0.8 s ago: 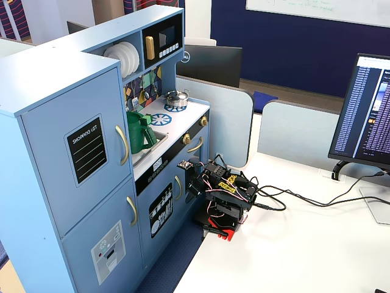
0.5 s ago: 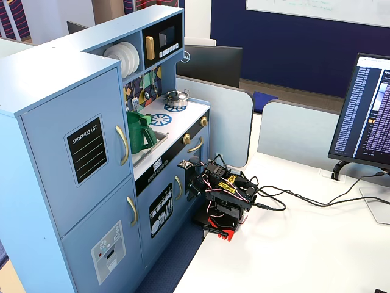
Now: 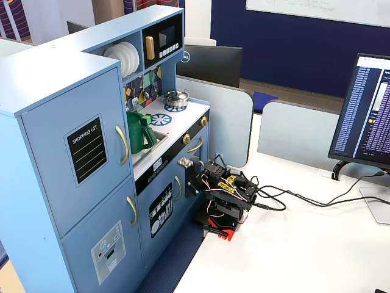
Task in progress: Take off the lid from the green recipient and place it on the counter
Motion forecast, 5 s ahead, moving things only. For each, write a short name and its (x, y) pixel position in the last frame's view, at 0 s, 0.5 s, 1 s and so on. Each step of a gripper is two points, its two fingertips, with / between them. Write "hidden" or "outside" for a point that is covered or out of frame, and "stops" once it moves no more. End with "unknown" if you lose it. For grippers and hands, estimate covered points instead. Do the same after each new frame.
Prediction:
green lid: (134, 119) (134, 119) (134, 119) (134, 119) (134, 119) (134, 119) (134, 117) (139, 115) (153, 115) (166, 115) (171, 117)
black robot gripper: (186, 198)/(188, 197) (168, 160)/(175, 155) (153, 135)/(165, 125) (146, 128)/(157, 118) (138, 126)/(149, 116) (136, 124)/(145, 117) (138, 121)/(143, 117) (143, 119)/(149, 115) (157, 119)/(164, 116) (171, 119)/(179, 117) (176, 127)/(185, 124)

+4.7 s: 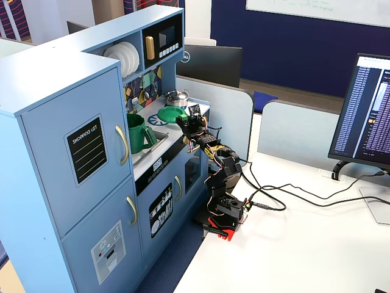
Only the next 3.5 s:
green lid: (172, 115) (171, 118) (169, 121) (168, 125) stops
black robot gripper: (177, 119)/(185, 117) (176, 132)/(186, 128) (176, 144)/(187, 140) (175, 157)/(188, 151) (184, 189)/(187, 185) (182, 201)/(185, 199) (187, 203)/(189, 202) (188, 202)/(189, 201)

